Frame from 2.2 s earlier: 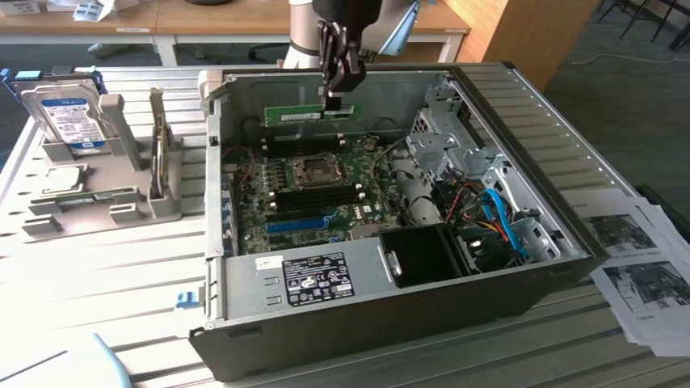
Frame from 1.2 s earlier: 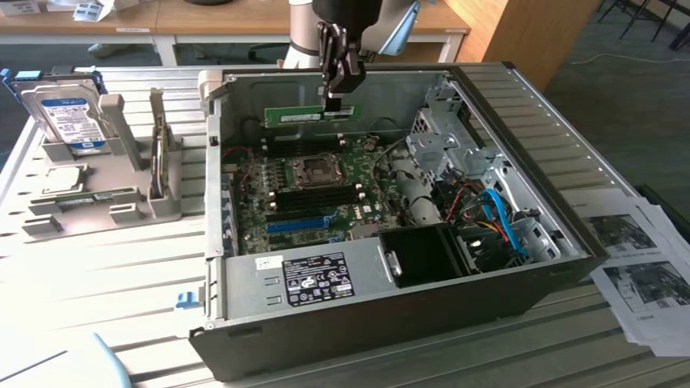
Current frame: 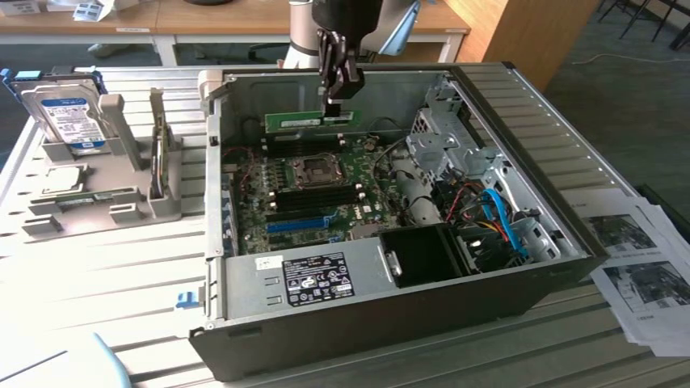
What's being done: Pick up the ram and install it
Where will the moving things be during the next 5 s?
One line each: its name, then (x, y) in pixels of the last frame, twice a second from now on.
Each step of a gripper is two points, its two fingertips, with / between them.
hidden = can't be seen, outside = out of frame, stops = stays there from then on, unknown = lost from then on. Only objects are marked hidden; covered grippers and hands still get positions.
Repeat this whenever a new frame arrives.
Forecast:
green RAM stick: (312, 121) (312, 123) (312, 125) (312, 127) (312, 130) (311, 133) (311, 136) (310, 138) (310, 141) stops
robot gripper: (333, 116)/(332, 112) (332, 119)/(331, 115) (332, 121)/(331, 116) (332, 123)/(331, 119) (331, 126)/(330, 121) (331, 128)/(330, 124) (331, 131)/(330, 127) (330, 134)/(329, 130) (330, 136)/(329, 132) stops

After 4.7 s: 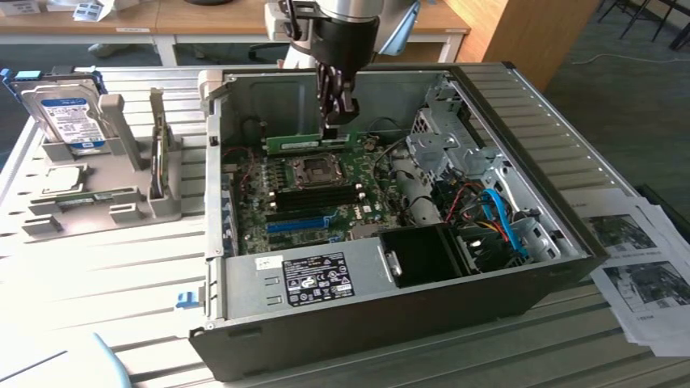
green RAM stick: (310, 144) (310, 147) (310, 149) (310, 150) (310, 152) (310, 154) (310, 155) (310, 157) (311, 158) (314, 158) (317, 157)
robot gripper: (330, 140)/(329, 136) (330, 142)/(329, 138) (329, 144)/(328, 140) (329, 146)/(328, 142) (329, 149)/(328, 144) (329, 151)/(328, 146) (329, 152)/(328, 148) (329, 154)/(328, 149) (330, 155)/(329, 150) (332, 155)/(331, 151) (335, 154)/(334, 150)

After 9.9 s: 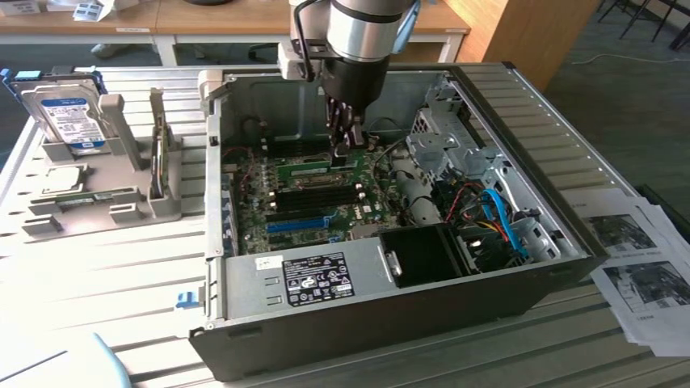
green RAM stick: (320, 170) (320, 171) (320, 172) (320, 175) (320, 178) (320, 180) stops
robot gripper: (339, 166)/(337, 162) (339, 167)/(337, 162) (338, 168)/(337, 164) (338, 171)/(337, 167) (337, 173)/(336, 169) (337, 176)/(336, 172) stops

